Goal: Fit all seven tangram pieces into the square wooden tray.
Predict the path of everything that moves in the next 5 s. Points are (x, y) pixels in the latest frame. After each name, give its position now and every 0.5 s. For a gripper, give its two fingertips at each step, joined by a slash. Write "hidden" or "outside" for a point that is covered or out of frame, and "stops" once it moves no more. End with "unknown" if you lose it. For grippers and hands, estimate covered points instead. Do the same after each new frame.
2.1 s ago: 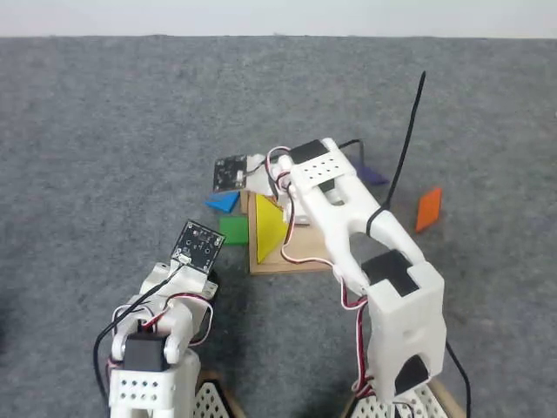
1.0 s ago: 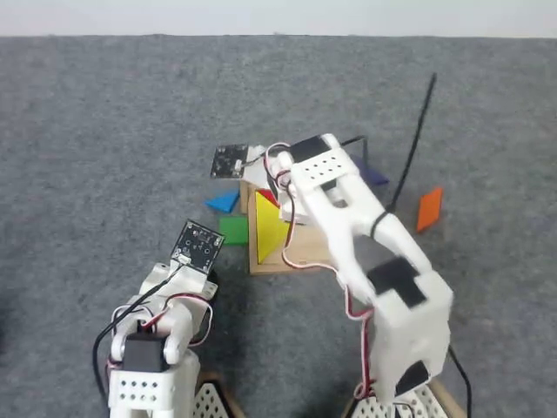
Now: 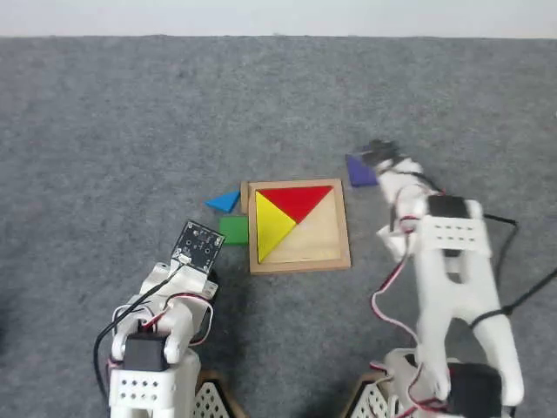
orange parallelogram: hidden (429, 209) (438, 211) hidden hidden hidden hidden (384, 222) (336, 208) (319, 205) (319, 206)
right gripper: (403, 232)/(413, 226) (417, 207)/(439, 204) (429, 212)/(457, 212) (436, 218)/(461, 210) (441, 219)/(459, 206) (428, 223)/(445, 208) (402, 230)/(423, 214) (369, 223)/(392, 212) (327, 197)/(349, 196) (312, 192)/(333, 195) (310, 195)/(331, 195)

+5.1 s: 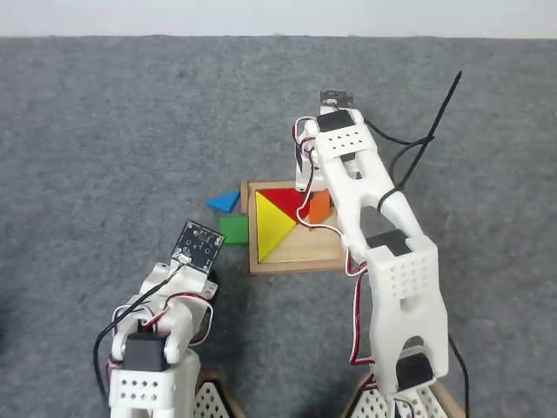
large red triangle: (295, 199) (299, 198) (304, 197) stops
orange parallelogram: (319, 206) hidden hidden hidden (335, 212) stops
left gripper: (202, 283)/(211, 286) (202, 283)/(211, 286) (202, 283)/(211, 286) (202, 283)/(211, 286) (202, 283)/(211, 286) (181, 274)/(190, 278) (160, 266)/(170, 269) (139, 257)/(150, 260) (174, 230)/(187, 235) (208, 203)/(225, 209) (228, 197)/(247, 203)
right gripper: (310, 195)/(332, 195) (303, 200)/(323, 199) (296, 205)/(315, 204) (295, 201)/(313, 199) (303, 185)/(319, 181) (338, 217)/(352, 215) (372, 250)/(385, 248) (407, 283)/(418, 282) (403, 285)/(413, 283) (399, 286)/(409, 285) (396, 287)/(406, 286)

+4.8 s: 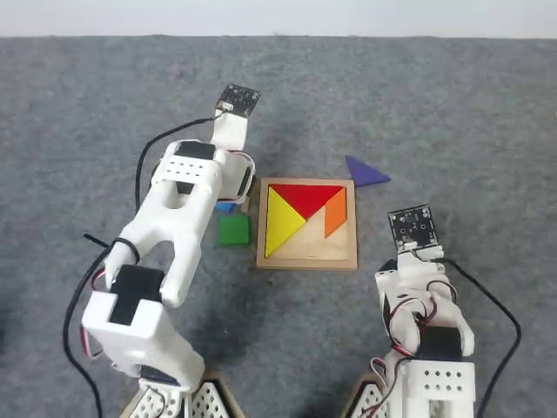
large red triangle: (306, 197) (306, 197) (306, 197) (306, 197) (303, 196) (295, 195) stops
orange parallelogram: (335, 212) (335, 212) (335, 212) (335, 212) (332, 211) (325, 208) stops
small tan triangle: (245, 197) hidden hidden (245, 197) (245, 197) (241, 197) (238, 197) (236, 195) (233, 181) hidden hidden
left gripper: (229, 187)/(248, 193) (227, 210)/(244, 218) (223, 207)/(245, 213) (228, 199)/(256, 205) (239, 194)/(266, 199) (237, 189)/(256, 193) (234, 187)/(250, 190) (232, 185)/(244, 188) (230, 172)/(239, 175) (283, 189)/(292, 193) (310, 198)/(319, 203)

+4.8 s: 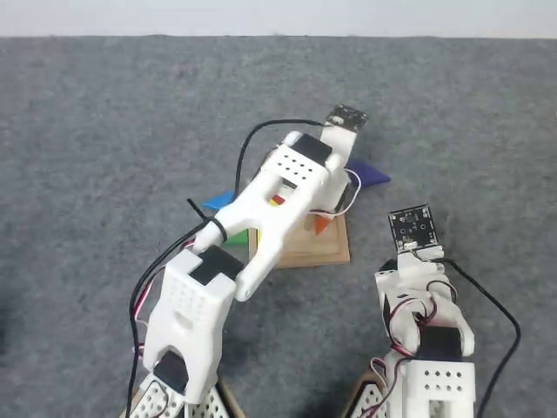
small tan triangle: hidden hidden hidden (286, 203) (289, 204) (292, 211) (292, 211) (293, 212) (300, 216) (307, 219) hidden
left gripper: (315, 199)/(324, 204) (303, 197)/(311, 201) (290, 194)/(299, 198) (278, 190)/(287, 194) (271, 184)/(281, 188) (274, 193)/(284, 196) (265, 202)/(275, 207) (271, 209)/(281, 213) (287, 212)/(296, 216) (301, 220)/(310, 225) (305, 224)/(314, 230)

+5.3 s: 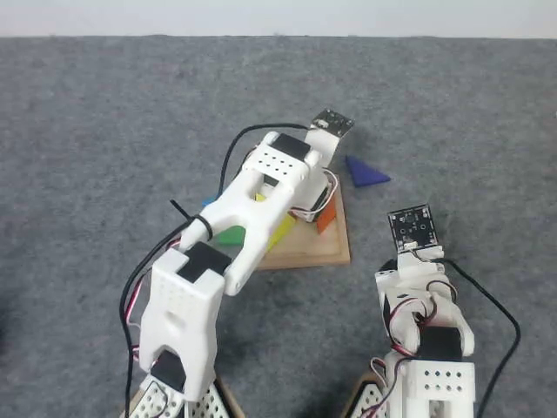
small blue triangle: (221, 202) (221, 202) hidden hidden hidden (216, 189) hidden hidden hidden hidden hidden
green square: (233, 231) (233, 231) (233, 231) (233, 231) (233, 231) (233, 231) (233, 231) (233, 229) (230, 222) stops
left gripper: (300, 216)/(309, 221) (279, 191)/(289, 195) (254, 198)/(267, 203) (228, 215)/(245, 220) (210, 212)/(231, 217) (202, 204)/(222, 210) (213, 214)/(229, 235) (225, 217)/(237, 248) (221, 202)/(230, 223) (219, 201)/(229, 222) (218, 206)/(232, 230)

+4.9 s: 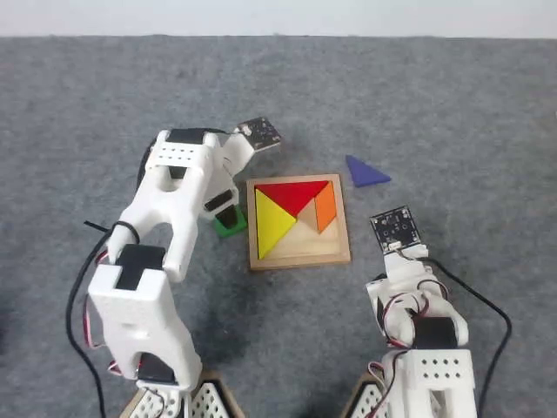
green square: (229, 220) (230, 223) (231, 222) (231, 220) hidden (304, 223) (304, 234) (282, 239) (282, 239) (287, 239) (307, 237)
left gripper: (217, 205)/(231, 227) (224, 210)/(235, 239) (226, 209)/(233, 226) (229, 212)/(234, 225) (269, 205)/(276, 212) (300, 220)/(310, 223) (300, 221)/(332, 229) (285, 210)/(305, 218) (272, 233)/(285, 244) (261, 249)/(270, 257) (280, 245)/(289, 252)

